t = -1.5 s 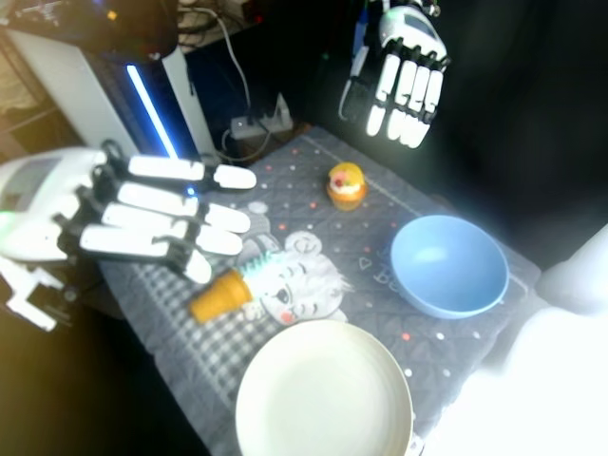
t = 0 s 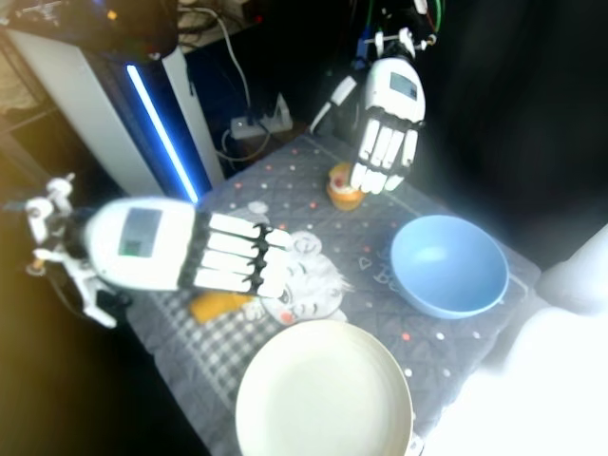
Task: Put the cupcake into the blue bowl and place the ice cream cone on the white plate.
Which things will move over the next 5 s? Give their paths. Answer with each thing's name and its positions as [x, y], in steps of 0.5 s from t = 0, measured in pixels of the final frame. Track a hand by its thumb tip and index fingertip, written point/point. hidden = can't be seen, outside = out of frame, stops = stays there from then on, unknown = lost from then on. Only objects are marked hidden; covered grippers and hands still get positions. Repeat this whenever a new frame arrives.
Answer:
cupcake with yellow topping: [347, 186] [347, 186] [346, 186] [344, 185] [341, 181] [342, 175] [350, 167] [371, 157] [415, 174] [432, 193] [449, 212]
ice cream cone: [242, 287] [242, 287] [242, 287] [242, 287] [243, 287] [244, 285] [248, 276] [256, 289] [283, 332] [294, 350] [306, 368]
left robot hand: [237, 226]/[290, 240] [237, 237]/[289, 256] [234, 245]/[287, 270] [234, 256]/[281, 277] [231, 272]/[270, 285] [231, 276]/[264, 286] [233, 265]/[264, 276] [236, 275]/[262, 289] [261, 311]/[286, 341] [275, 324]/[309, 362] [290, 338]/[332, 383]
right robot hand: [312, 132]/[354, 187] [313, 138]/[353, 194] [311, 146]/[350, 205] [314, 158]/[345, 214] [323, 165]/[340, 209] [327, 163]/[339, 196] [335, 156]/[349, 188] [352, 146]/[372, 181] [389, 170]/[422, 200] [403, 190]/[440, 219] [417, 210]/[459, 238]

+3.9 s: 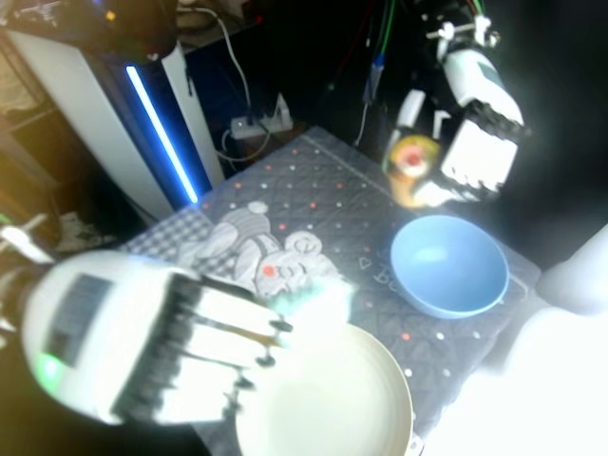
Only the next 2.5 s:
cupcake with yellow topping: [411, 170] [429, 189] [446, 208] [464, 238] [417, 258] [407, 259]
ice cream cone: [280, 329] [292, 347] [304, 365] [313, 381] [295, 376] [289, 371]
blue bowl: [449, 266] [449, 266] [449, 266] [449, 266] [424, 256] [420, 254]
left robot hand: [258, 308]/[281, 336] [273, 321]/[304, 357] [287, 335]/[327, 378] [298, 340]/[370, 404] [301, 325]/[415, 396] [301, 322]/[420, 385]
right robot hand: [386, 166]/[418, 197] [400, 186]/[437, 216] [414, 206]/[455, 235] [429, 225]/[487, 265] [411, 223]/[508, 285] [406, 223]/[509, 286]

